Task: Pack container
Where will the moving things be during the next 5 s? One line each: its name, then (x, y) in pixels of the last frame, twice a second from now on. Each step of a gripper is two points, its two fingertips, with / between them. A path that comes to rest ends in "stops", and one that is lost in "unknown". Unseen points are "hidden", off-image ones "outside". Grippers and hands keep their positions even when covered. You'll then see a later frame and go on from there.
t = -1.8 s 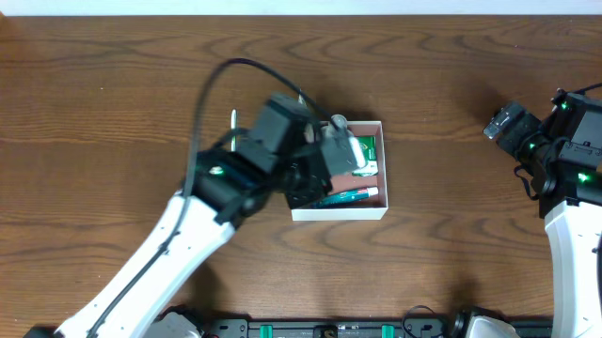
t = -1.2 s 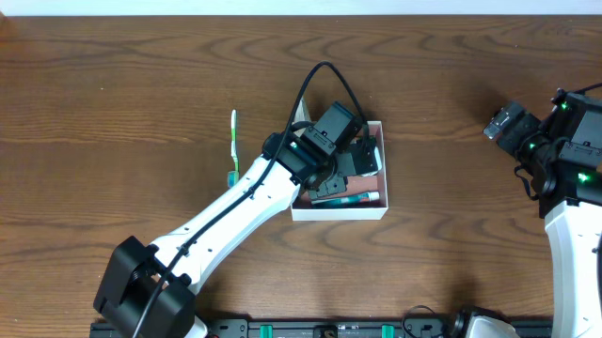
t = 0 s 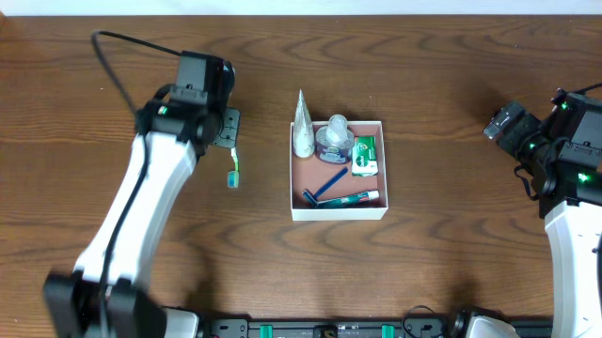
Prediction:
green and white toothbrush: (233, 148) (233, 148) (233, 148) (235, 147) (230, 141) hidden (340, 172) (336, 185) stops
robot's left gripper: (219, 108)/(235, 112) (231, 141)/(245, 143) (236, 144)/(250, 145) (243, 142)/(245, 142) (233, 104)/(235, 104) (327, 120)/(328, 121) (350, 163)/(350, 164) (337, 155)/(341, 178) (336, 154)/(351, 189) (244, 174)/(287, 229) (205, 244)/(242, 305)

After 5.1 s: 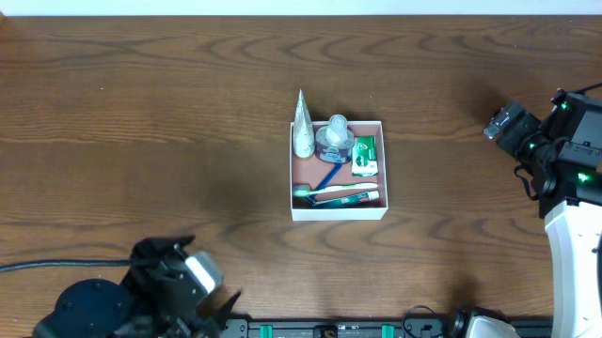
robot's left gripper: (209, 231)/(250, 289) (192, 151)/(250, 181) (196, 167)/(248, 190) (188, 177)/(238, 197) stops
robot's right gripper: (497, 112)/(535, 141) (497, 112)/(535, 141) (497, 112)/(535, 141) (497, 112)/(535, 141) (497, 112)/(535, 141) (497, 112)/(535, 141) (464, 151)/(507, 169) (453, 181)/(498, 188) (446, 180)/(495, 178) (439, 189)/(488, 187) (442, 189)/(492, 187)

